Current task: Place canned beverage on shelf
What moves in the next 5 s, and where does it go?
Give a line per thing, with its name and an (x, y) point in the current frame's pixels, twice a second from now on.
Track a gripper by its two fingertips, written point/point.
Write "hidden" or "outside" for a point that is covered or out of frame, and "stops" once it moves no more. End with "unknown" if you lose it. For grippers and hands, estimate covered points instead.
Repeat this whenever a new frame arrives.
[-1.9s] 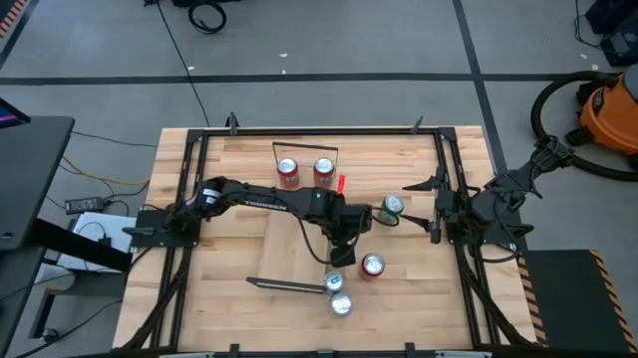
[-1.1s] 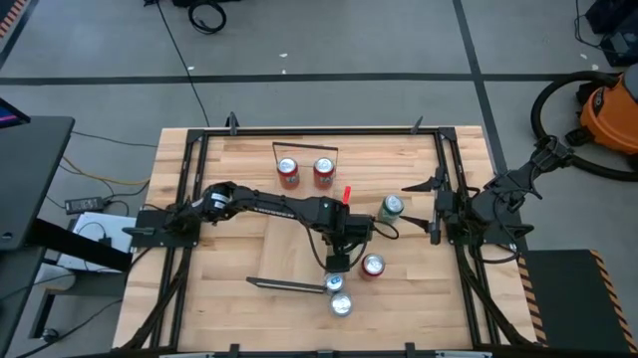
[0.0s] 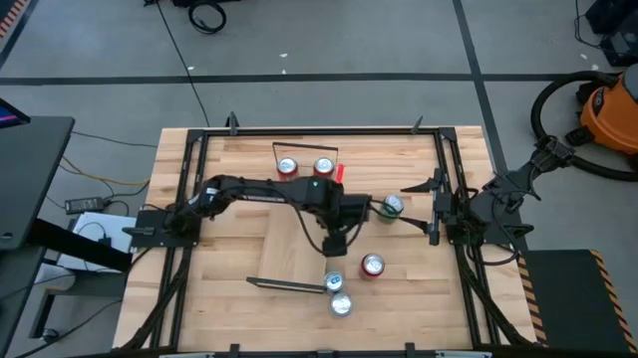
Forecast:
robot's left gripper: (337, 219)/(339, 239) (322, 196)/(324, 216) (316, 187)/(319, 207) (309, 193)/(312, 213) (288, 185)/(295, 203) (285, 182)/(293, 199) (284, 182)/(293, 201) (283, 184)/(292, 203) (278, 183)/(288, 204) (276, 179)/(288, 200) (277, 175)/(288, 198)

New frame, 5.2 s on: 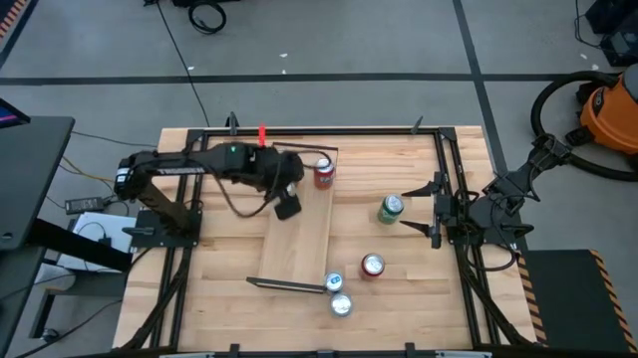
robot's left gripper: (287, 177)/(298, 201) (317, 230)/(324, 256) (333, 250)/(339, 279) (329, 244)/(333, 274) (328, 240)/(331, 270) (328, 237)/(331, 267) (327, 238)/(331, 267) (329, 234)/(333, 263) (346, 235)/(346, 265) (363, 237)/(359, 266) (361, 229)/(352, 256)
robot's right gripper: (400, 221)/(402, 195) (399, 222)/(401, 196) (399, 231)/(398, 204) (375, 267)/(373, 241) (367, 270)/(370, 242) (368, 276)/(371, 248) (379, 286)/(382, 257) (390, 282)/(392, 256) (382, 286)/(385, 260) (370, 280)/(375, 256) (361, 273)/(368, 250)

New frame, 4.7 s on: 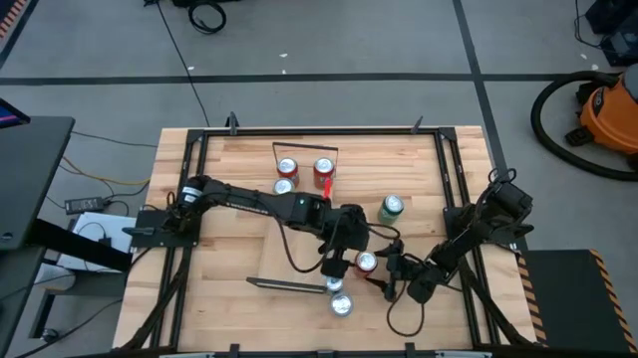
red soda can: (365, 265) (363, 257) (363, 258) (363, 262) (364, 267) (365, 270) (364, 267) (363, 262) (362, 256) (356, 246) (346, 234)
robot's left gripper: (362, 236)/(355, 264) (359, 236)/(348, 261) (360, 238)/(350, 263) (366, 241)/(355, 266) (370, 249)/(356, 273) (377, 259)/(360, 283) (375, 262)/(362, 280) (374, 257)/(362, 277) (368, 246)/(361, 267) (371, 236)/(367, 258) (353, 220)/(351, 242)
robot's right gripper: (365, 278)/(370, 254) (359, 270)/(366, 248) (359, 270)/(363, 250) (359, 278)/(359, 257) (359, 280)/(357, 257) (361, 284)/(355, 261) (360, 282)/(354, 259) (359, 277)/(356, 249) (373, 256)/(375, 229) stops

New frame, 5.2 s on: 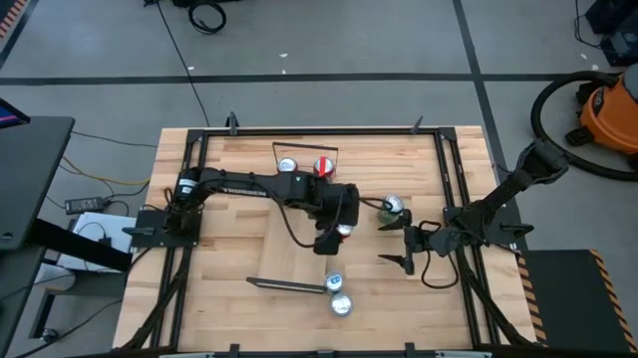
red soda can: (342, 229) (337, 223) (331, 216) (323, 204) (320, 202) stops
robot's left gripper: (344, 220)/(341, 242) (333, 222)/(331, 242) (333, 207)/(332, 228) (326, 191)/(328, 210) (325, 191)/(328, 210) (322, 187)/(326, 207) (323, 189)/(328, 210) (326, 184)/(331, 207) (315, 174)/(320, 198) (283, 158)/(294, 179) (258, 149)/(273, 168)

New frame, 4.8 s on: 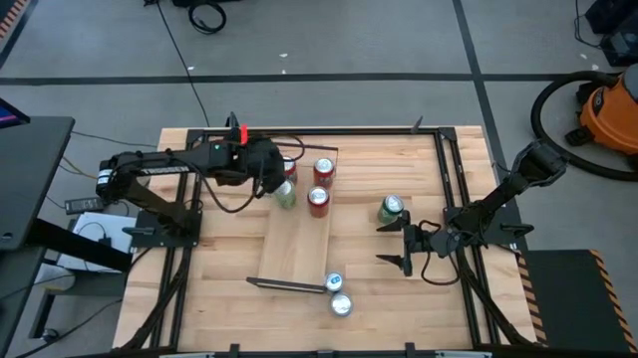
green can with teal rim: (390, 209) (390, 209) hidden hidden (390, 209) (390, 209) (390, 209) (384, 211) (377, 213) (359, 224) (335, 237)
robot's left gripper: (257, 145)/(274, 163) (255, 157)/(269, 176) (258, 162)/(268, 183) (260, 159)/(266, 183) (263, 153)/(267, 178) (267, 150)/(270, 175) (267, 150)/(270, 175) (267, 150)/(271, 175) (270, 158)/(272, 183) (275, 189)/(271, 214) (269, 206)/(263, 231)
robot's right gripper: (376, 255)/(376, 230) (371, 258)/(373, 232) (363, 225)/(369, 201) (372, 213)/(380, 189) (379, 210)/(388, 186) (383, 212)/(392, 188) (387, 215)/(396, 191) (388, 224)/(397, 202) (382, 222)/(387, 204) (360, 231)/(363, 210) (339, 247)/(337, 224)

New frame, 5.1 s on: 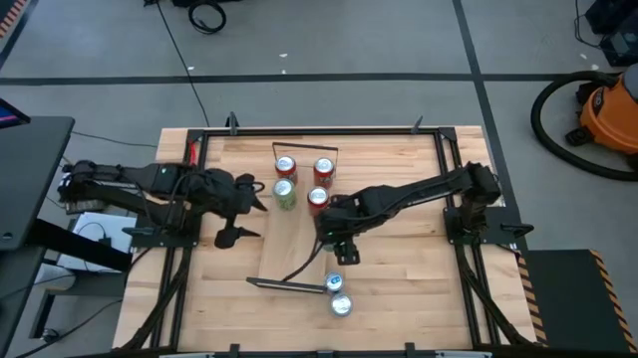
green can with teal rim: (331, 240) (317, 247) (305, 253) (309, 245) (314, 240) (313, 238) (313, 236) (313, 233) stops
robot's left gripper: (267, 211)/(260, 236) (263, 227)/(256, 251) (259, 237)/(251, 261) (260, 235)/(252, 260) (263, 231)/(256, 257) (263, 231)/(256, 257) (267, 227)/(260, 253) (275, 222)/(267, 249) (273, 222)/(266, 249) (281, 219)/(278, 245) (292, 215)/(292, 240)
robot's right gripper: (336, 249)/(333, 226) (325, 256)/(321, 234) (308, 263)/(305, 240) (317, 257)/(313, 234) (321, 252)/(317, 228) (319, 252)/(316, 228) (317, 248)/(313, 224) (317, 248)/(313, 222) (316, 239)/(311, 212) (310, 234)/(303, 204) (326, 233)/(326, 203)

